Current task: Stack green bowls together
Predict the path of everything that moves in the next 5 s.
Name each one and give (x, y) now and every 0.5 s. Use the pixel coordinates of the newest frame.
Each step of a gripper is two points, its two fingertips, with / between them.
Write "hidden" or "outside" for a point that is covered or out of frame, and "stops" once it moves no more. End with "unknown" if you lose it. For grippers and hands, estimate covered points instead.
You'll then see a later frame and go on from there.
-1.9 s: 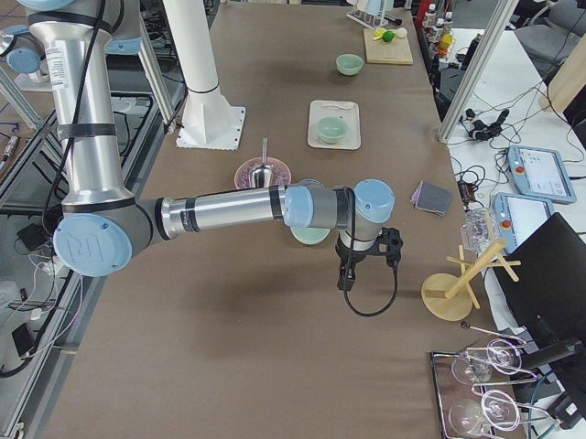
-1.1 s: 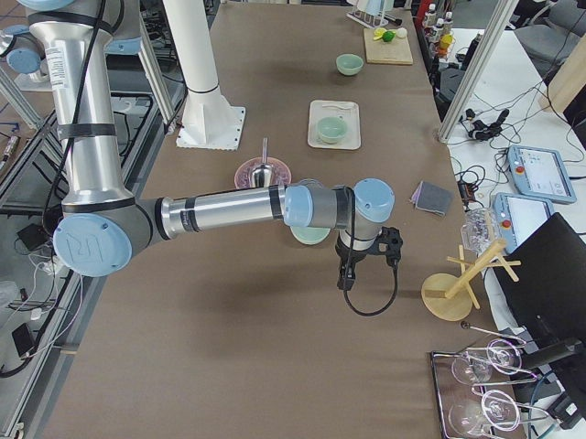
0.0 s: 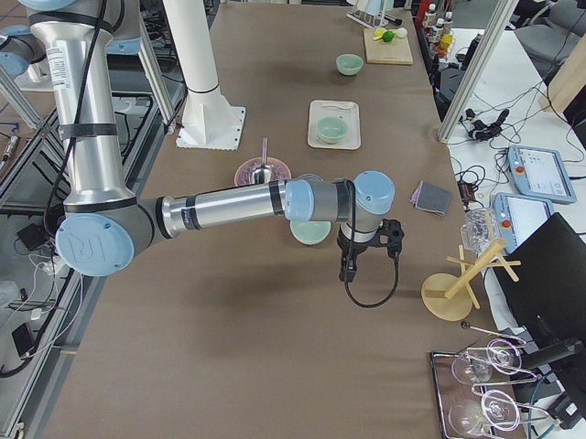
robot's left gripper: outside/(338, 2) outside/(339, 1) outside/(340, 0) outside outside/(351, 4) (348, 27)/(351, 35) (343, 47)/(345, 55) (343, 50)/(343, 58) (342, 53)/(343, 59) stops

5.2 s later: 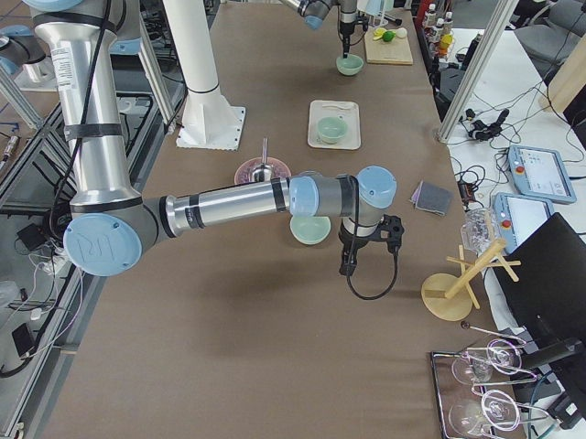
light green bowl: (349, 64) (348, 64) (347, 64) (350, 62) (356, 57) (361, 54) (363, 53) (364, 53) (363, 59) (362, 64) (362, 66)
robot's left gripper: (342, 56)/(343, 59) (342, 56)/(342, 58) (343, 57)/(343, 57) (347, 52)/(347, 52) (353, 47)/(353, 48) (358, 44)/(358, 44) (359, 43)/(359, 43) (359, 43)/(360, 43) (358, 49)/(358, 49) (356, 55)/(356, 56) (355, 57)/(356, 58)
robot's right gripper: (345, 242)/(343, 271) (345, 242)/(343, 271) (345, 242)/(343, 271) (346, 241)/(345, 270) (355, 215)/(354, 242) (338, 209)/(337, 233) (313, 224)/(310, 248) (308, 227)/(305, 249) (308, 227)/(306, 247) (307, 232)/(305, 245) (306, 236)/(306, 242)

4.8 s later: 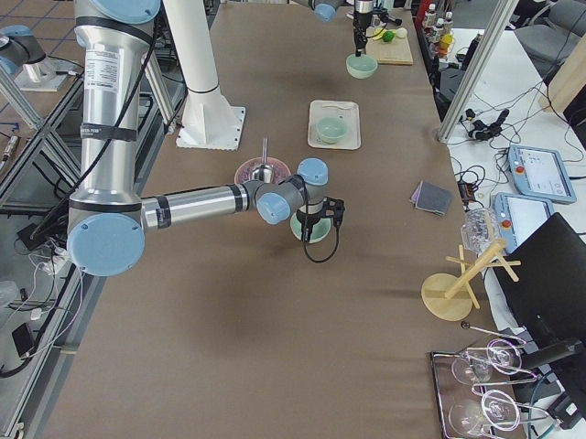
light green bowl: (362, 66) (362, 67) (362, 68) (360, 72) (357, 78) (351, 87) (342, 99) (333, 109) (333, 116) (333, 122) (333, 124)
light green bowl: (310, 225) (309, 225) (308, 225) (312, 222) (320, 215) (324, 211) stops
robot's left gripper: (356, 57)/(356, 57) (355, 58)/(355, 58) (355, 58)/(355, 59) (356, 59)/(356, 60) (352, 66)/(353, 66) (344, 78)/(344, 79) (335, 90)/(335, 90) (328, 100)/(328, 100) (328, 107)/(328, 108) stops
robot's right gripper: (306, 236)/(305, 242) (306, 238)/(305, 242) (305, 240)/(305, 243) (306, 238)/(306, 239) (316, 229)/(316, 230) (321, 226)/(320, 228) (321, 223)/(321, 225) stops

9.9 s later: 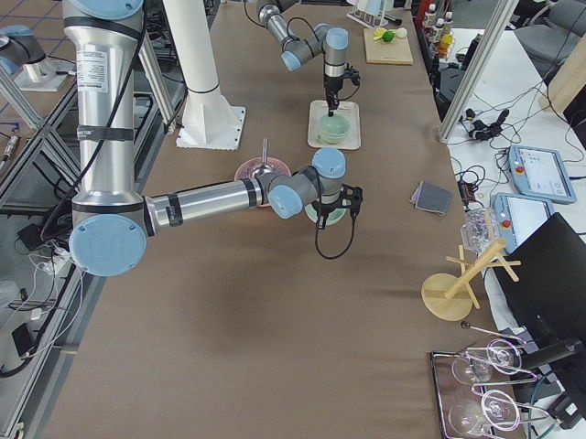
light green bowl: (325, 207) (325, 207) (326, 206) (334, 177) (342, 148) (344, 130) (342, 120) (341, 115) (339, 115) (337, 118) (336, 120)
robot's left gripper: (329, 116)/(329, 116) (329, 116)/(329, 117) (329, 110)/(332, 117) (339, 91)/(344, 100) (349, 62)/(350, 72) (354, 49)/(355, 59) stops
robot's right gripper: (322, 222)/(322, 223) (322, 222)/(322, 224) (322, 222)/(322, 224) (329, 207)/(329, 208) (342, 160)/(342, 161) (337, 137)/(336, 138) (338, 128)/(338, 129) (338, 126)/(338, 127) (338, 124)/(338, 125) (335, 127)/(335, 128) (335, 129)/(335, 130)

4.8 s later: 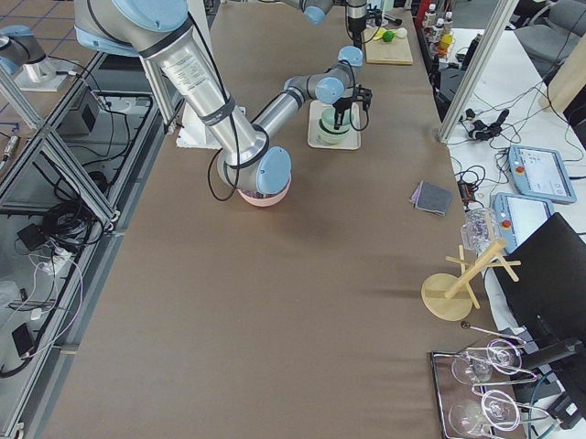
robot's right gripper: (335, 129)/(335, 130) (335, 130)/(335, 131) (334, 131)/(334, 132) (334, 131)/(334, 132) (334, 132)/(334, 133) (334, 132)/(333, 133) (333, 133)/(333, 134) (333, 133)/(333, 134) (333, 130)/(332, 137) (334, 122)/(332, 138) (335, 108)/(333, 125)

